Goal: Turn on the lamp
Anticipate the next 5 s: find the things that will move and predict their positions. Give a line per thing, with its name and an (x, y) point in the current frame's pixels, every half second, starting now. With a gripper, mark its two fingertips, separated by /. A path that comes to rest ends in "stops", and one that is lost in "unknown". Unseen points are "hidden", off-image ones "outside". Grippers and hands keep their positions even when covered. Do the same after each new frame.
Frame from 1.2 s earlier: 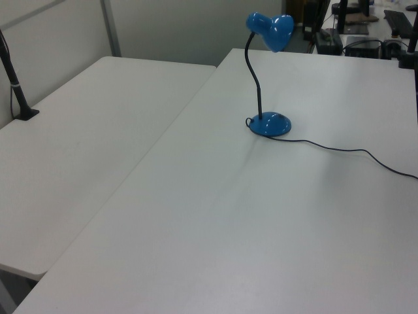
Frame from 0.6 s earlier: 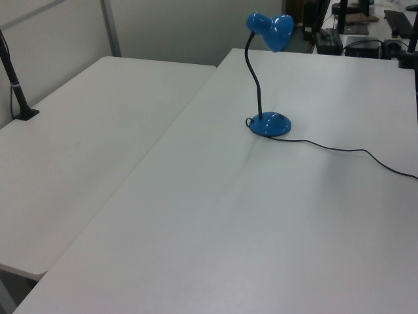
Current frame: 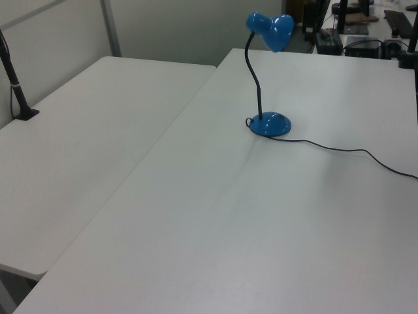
gripper: (315, 32)/(309, 41) (327, 40)/(331, 49) (320, 74)/(321, 77) (305, 90)/(305, 90) (293, 104)/(293, 104) (286, 108)/(286, 108) (282, 112)/(282, 112) (280, 114)/(280, 114) stops

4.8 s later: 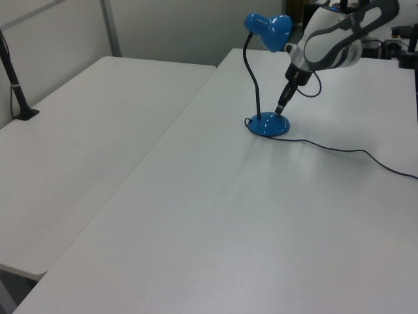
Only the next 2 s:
gripper: (278, 112)/(278, 113) (278, 114)/(278, 114) (292, 111)/(292, 111) (337, 76)/(338, 80) (335, 34)/(329, 43)

